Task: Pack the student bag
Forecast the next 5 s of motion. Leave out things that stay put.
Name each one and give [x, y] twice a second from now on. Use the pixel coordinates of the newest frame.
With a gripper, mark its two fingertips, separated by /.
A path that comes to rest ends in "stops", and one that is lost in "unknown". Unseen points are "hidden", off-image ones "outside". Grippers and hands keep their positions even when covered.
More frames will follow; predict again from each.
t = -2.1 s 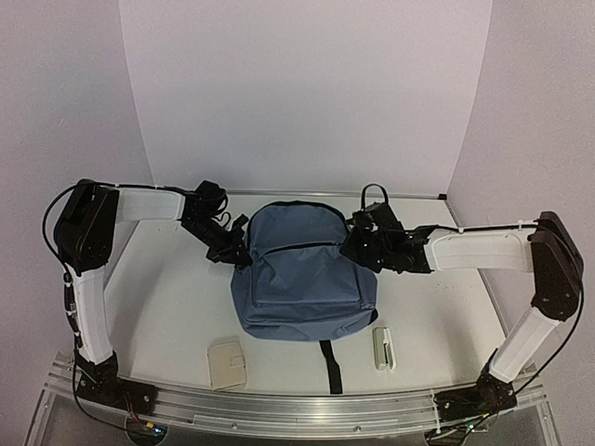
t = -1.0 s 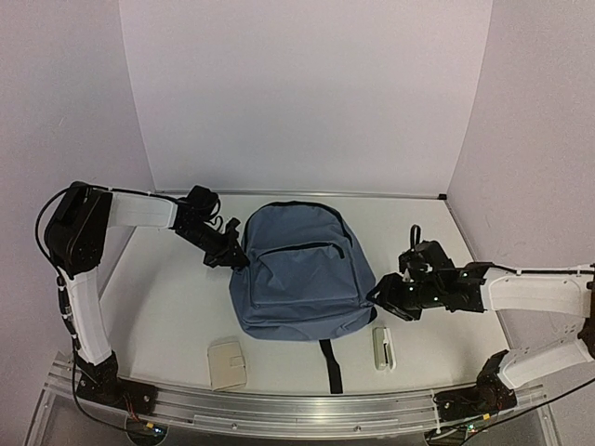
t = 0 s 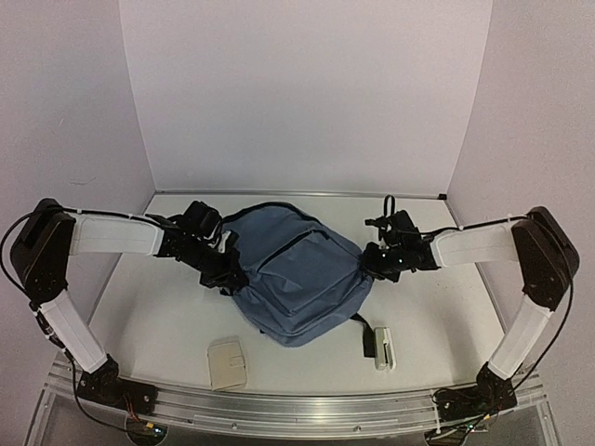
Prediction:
blue backpack: [294, 272] [293, 275] [292, 279] [291, 282] [291, 282] [291, 282] [291, 282] [291, 282] [291, 282] [294, 282] [297, 284]
robot's left gripper: [247, 284]/[247, 284] [280, 310]/[296, 305] [268, 234]/[295, 229] [272, 251]/[297, 251] [271, 258]/[286, 259] [274, 260]/[282, 259] [278, 269]/[279, 269] [278, 267]/[278, 267] [277, 268]/[277, 268] [279, 270]/[279, 270] [283, 272]/[283, 272]
robot's right gripper: [363, 266]/[363, 266] [350, 233]/[358, 235] [363, 213]/[378, 220] [356, 224]/[370, 230] [355, 227]/[369, 233] [342, 235]/[358, 241] [292, 263]/[313, 265] [286, 275]/[309, 275] [302, 274]/[320, 274] [324, 260]/[324, 260] [334, 262]/[334, 262]

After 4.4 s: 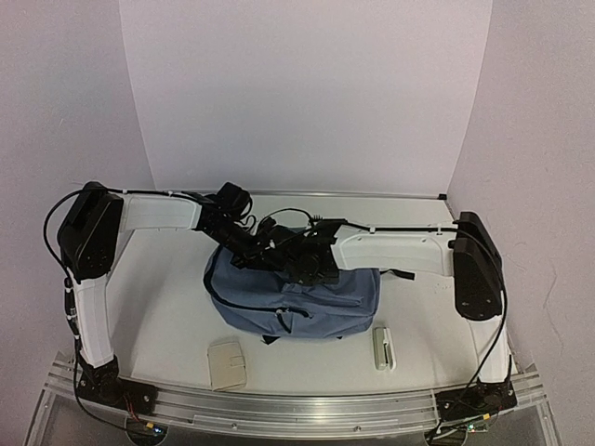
beige wallet: [227, 365] [227, 365] [227, 365] [227, 365] [227, 365] [227, 365] [225, 364] [229, 365] [224, 354] [233, 340] [236, 326]
robot's left gripper: [277, 269]/[278, 269] [282, 272]/[283, 272] [277, 268]/[282, 266] [239, 241]/[259, 231] [190, 318]/[211, 303] [194, 327]/[214, 311] [198, 325]/[217, 308] [194, 321]/[216, 303] [197, 287]/[218, 270] [222, 300]/[229, 284] [243, 312]/[237, 296]
robot's right gripper: [319, 267]/[319, 267] [335, 262]/[335, 262] [326, 257]/[334, 259] [311, 237]/[337, 241] [258, 313]/[276, 312] [235, 375]/[250, 374] [229, 378]/[242, 378] [232, 379]/[232, 379] [231, 371]/[231, 371] [246, 359]/[246, 359] [255, 340]/[255, 340]

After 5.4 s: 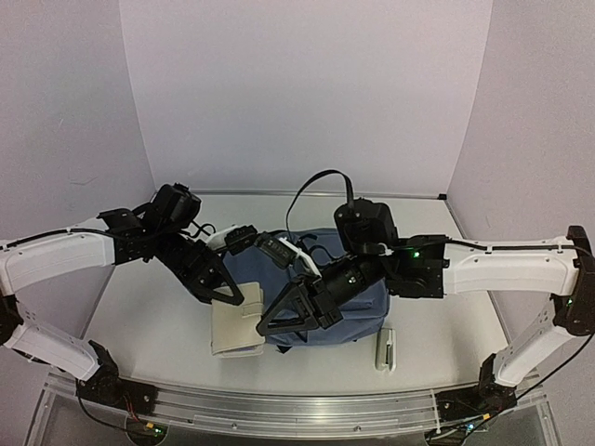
beige wallet: [237, 320] [250, 289] [262, 258] [265, 261] [265, 273] [260, 270] [249, 257] [245, 264] [248, 263] [266, 255] [295, 263]
robot's left gripper: [244, 306]/[242, 302] [255, 264]/[256, 263] [258, 239]/[258, 238] [257, 258]/[261, 251] [255, 271]/[256, 267] [255, 271]/[256, 270] [236, 253]/[238, 250] [234, 264]/[236, 262] [235, 263]/[238, 261] [257, 250]/[258, 248] [291, 264]/[293, 262]
robot's right gripper: [260, 329]/[259, 328] [278, 272]/[294, 269] [275, 253]/[282, 260] [275, 260]/[276, 261] [280, 275]/[280, 275] [280, 270]/[285, 271] [312, 239]/[340, 239] [301, 266]/[331, 259] [322, 267]/[332, 264] [326, 255]/[326, 255] [324, 256]/[324, 256]

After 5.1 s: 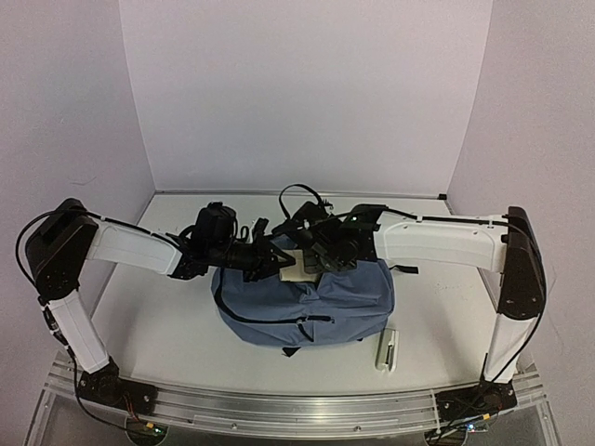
beige wallet: [300, 265] [306, 266] [311, 268] hidden hidden hidden hidden [329, 271] stops
robot's left gripper: [291, 265]/[293, 262] [286, 272]/[299, 262] [285, 273]/[294, 267] [300, 272]/[305, 270] [312, 271]/[316, 268] [316, 273]/[323, 269] [287, 269]/[302, 262] [249, 258]/[272, 247] [229, 259]/[254, 245] [223, 259]/[249, 245] [222, 264]/[248, 250]
robot's right gripper: [324, 256]/[324, 256] [323, 256]/[323, 256] [323, 257]/[323, 257] [323, 259]/[323, 259] [324, 261]/[324, 261] [325, 260]/[325, 260] [328, 258]/[329, 258] [324, 236]/[350, 239] [368, 284]/[403, 292] [375, 333]/[406, 341] [374, 352]/[397, 357]

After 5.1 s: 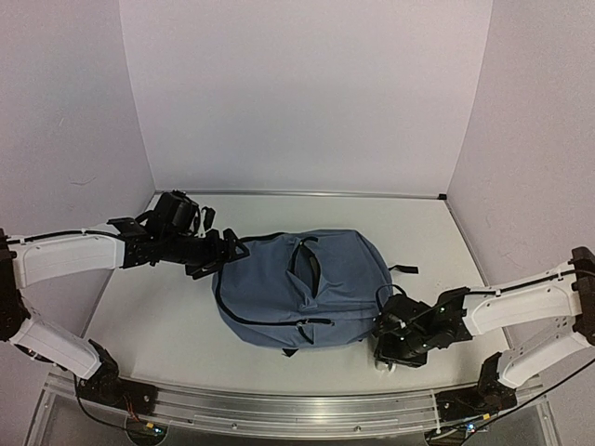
pale green stapler: [387, 350] [387, 350] [384, 322] [351, 302] [319, 312] [309, 317] [299, 305] [262, 252] [251, 250] [254, 252] [268, 260]
robot's left gripper: [221, 266]/[248, 253] [222, 267]/[249, 254] [260, 272]/[282, 260] [293, 293]/[308, 276] [301, 305]/[313, 289] [310, 306]/[315, 299] [308, 298]/[313, 292] [253, 241]/[259, 234] [240, 249]/[246, 242] [245, 245]/[250, 237] [260, 255]/[265, 247]
robot's right gripper: [375, 355]/[395, 359] [377, 358]/[392, 359] [378, 336]/[390, 336] [341, 318]/[354, 313] [313, 324]/[325, 316] [309, 328]/[321, 319] [305, 317]/[338, 297] [325, 269]/[367, 266] [309, 273]/[345, 267] [315, 268]/[333, 262] [320, 261]/[320, 261]

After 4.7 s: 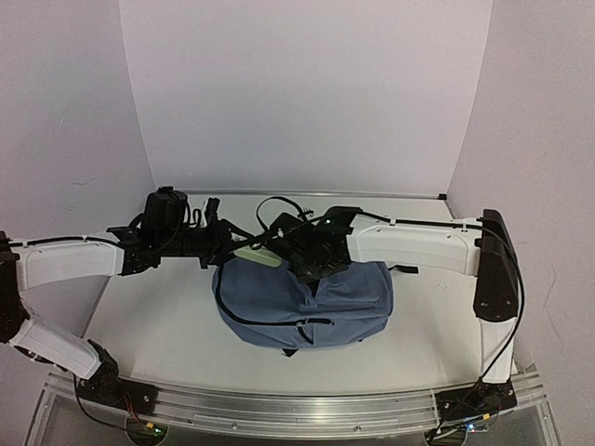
pale green stapler: [256, 253] [278, 265] [295, 263] [307, 267] hidden hidden hidden hidden hidden hidden hidden
robot's left gripper: [248, 246]/[253, 239] [270, 258]/[276, 251] [291, 258]/[297, 251] [307, 258]/[314, 252] [289, 263]/[307, 252] [300, 264]/[308, 260] [317, 267]/[324, 264] [289, 259]/[304, 253] [271, 272]/[287, 266] [282, 274]/[292, 270] [294, 270]/[294, 269]
robot's right gripper: [320, 262]/[320, 262] [322, 256]/[322, 256] [322, 256]/[322, 256] [322, 258]/[322, 258] [323, 258]/[323, 258] [323, 259]/[323, 259] [324, 258]/[324, 258] [324, 258]/[324, 258] [322, 259]/[322, 259] [314, 268]/[314, 268] [306, 273]/[310, 273]

